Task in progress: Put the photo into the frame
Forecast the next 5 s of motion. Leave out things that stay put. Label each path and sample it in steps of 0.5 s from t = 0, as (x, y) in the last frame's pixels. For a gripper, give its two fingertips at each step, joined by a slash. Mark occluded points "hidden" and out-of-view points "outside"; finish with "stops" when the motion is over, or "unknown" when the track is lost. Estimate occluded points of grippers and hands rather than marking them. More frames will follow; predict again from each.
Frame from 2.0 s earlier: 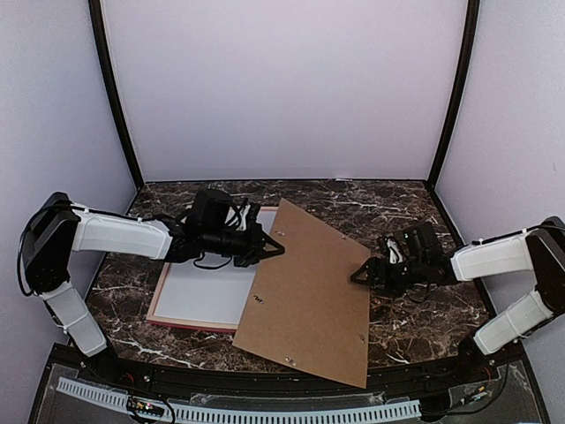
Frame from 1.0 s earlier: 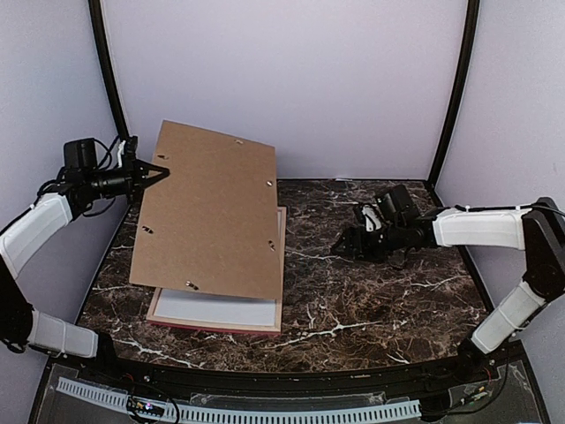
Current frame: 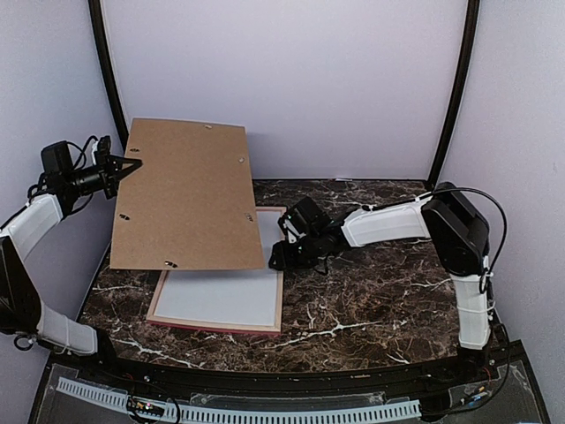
brown backing board: (186, 196) (189, 208) (192, 221) (218, 248) (244, 260) (264, 269) (278, 273) (282, 270) (285, 270) (287, 272) (290, 274)
wooden picture frame with white sheet: (223, 268) (225, 268) (246, 270) (280, 278) (288, 280) stops
robot's left gripper: (140, 165)/(140, 163) (143, 176)/(143, 175) (148, 191)/(148, 189) (175, 217)/(175, 216) (200, 229)/(200, 227) (228, 246)/(228, 245) (239, 240)/(239, 238) (243, 240)/(243, 239) (247, 241)/(247, 240) (250, 244)/(251, 242) (252, 247)/(254, 242)
robot's right gripper: (270, 266)/(288, 265) (275, 263)/(289, 262) (301, 263)/(312, 263) (339, 269)/(349, 270) (346, 260)/(365, 262) (361, 248)/(382, 252) (365, 253)/(385, 256) (365, 253)/(385, 257) (365, 255)/(385, 259) (364, 258)/(384, 261) (364, 261)/(383, 264)

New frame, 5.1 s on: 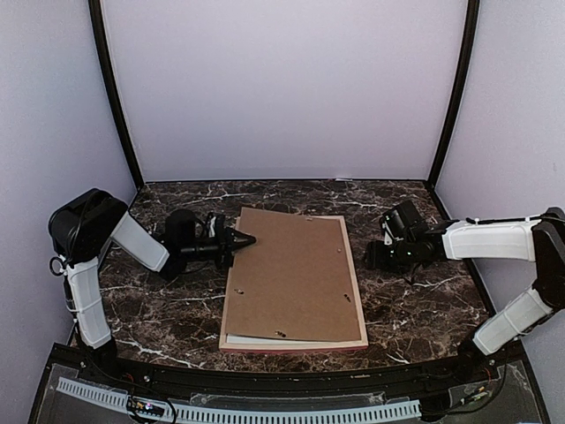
robot's left gripper: (253, 250)/(255, 240) (253, 258)/(260, 245) (253, 262)/(263, 250) (249, 263)/(261, 251) (243, 260)/(258, 250) (238, 260)/(254, 251) (229, 248)/(248, 242) (196, 228)/(226, 225) (156, 207)/(192, 209) (163, 235)/(195, 236) (194, 252)/(220, 254)
robot's right gripper: (363, 261)/(383, 264) (355, 261)/(374, 264) (315, 270)/(333, 270) (310, 275)/(327, 274) (309, 273)/(326, 273) (311, 273)/(328, 273) (313, 276)/(330, 275) (322, 262)/(342, 261) (341, 248)/(364, 247) (354, 252)/(383, 249) (357, 288)/(383, 284)

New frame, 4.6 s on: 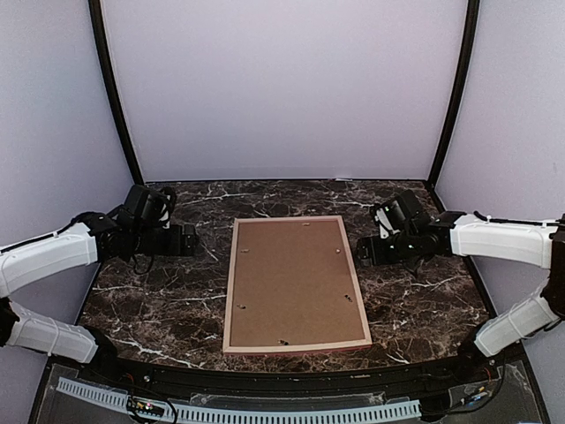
robot's left gripper: (166, 239)/(198, 240) (198, 256)/(223, 258) (221, 266)/(241, 270) (226, 269)/(239, 272) (227, 272)/(236, 274) stops
robot's right gripper: (355, 256)/(385, 253) (356, 291)/(382, 286) (351, 293)/(375, 289) (351, 296)/(374, 291) (350, 298)/(372, 293) (349, 299)/(371, 293) (345, 300)/(367, 293) (344, 300)/(368, 294) (341, 307)/(364, 300) (341, 305)/(359, 300) (342, 304)/(355, 301)

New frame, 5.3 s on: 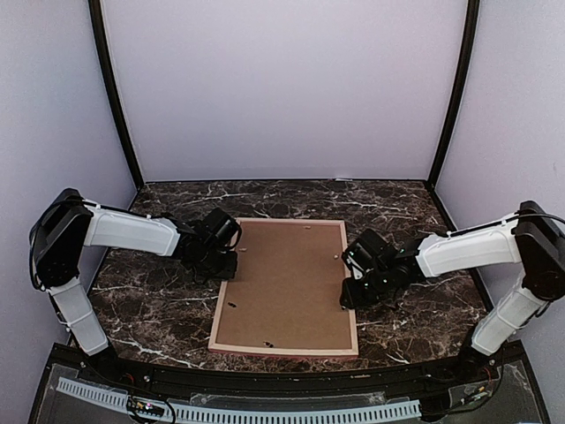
brown backing board: (287, 284) (287, 284) (287, 284) (286, 284) (287, 287) (294, 292) stops
wooden picture frame with white sheet: (287, 285) (287, 285) (287, 285) (286, 285) (287, 288) (294, 293) stops
robot's right gripper: (341, 303)/(353, 301) (341, 303)/(354, 299) (343, 303)/(354, 300) (343, 303)/(352, 300) (343, 300)/(357, 296) (347, 275)/(370, 272) (340, 264)/(363, 262) (340, 260)/(356, 258) (344, 260)/(356, 258) (348, 260)/(358, 259) (348, 263)/(364, 261)

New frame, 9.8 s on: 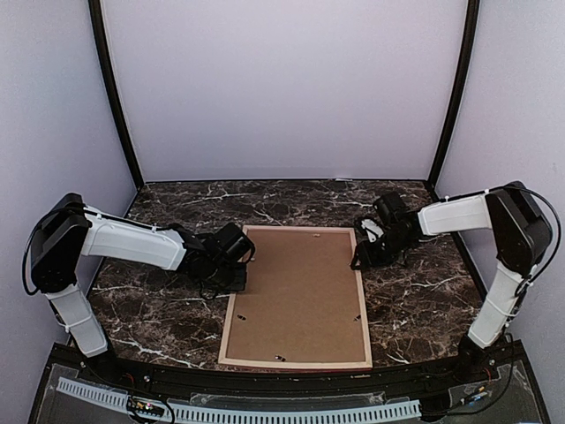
brown backing board: (297, 294) (297, 294) (297, 293) (297, 293) (297, 293) (301, 293) (309, 290) (313, 288) stops
wooden picture frame with white sheet: (297, 295) (297, 295) (297, 294) (297, 294) (297, 294) (301, 294) (309, 291) (313, 289) stops
robot's left gripper: (233, 282)/(238, 282) (232, 282)/(238, 282) (232, 282)/(238, 282) (232, 282)/(237, 282) (232, 282)/(238, 282) (233, 282)/(241, 282) (239, 280)/(260, 282) (243, 304)/(266, 311) (247, 306)/(269, 312) (248, 309)/(267, 315) (248, 316)/(269, 322)
robot's right gripper: (352, 267)/(366, 265) (350, 265)/(360, 264) (345, 263)/(358, 261) (350, 270)/(367, 269) (350, 286)/(364, 285) (359, 283)/(365, 283) (366, 276)/(371, 277) (370, 274)/(375, 274) stops

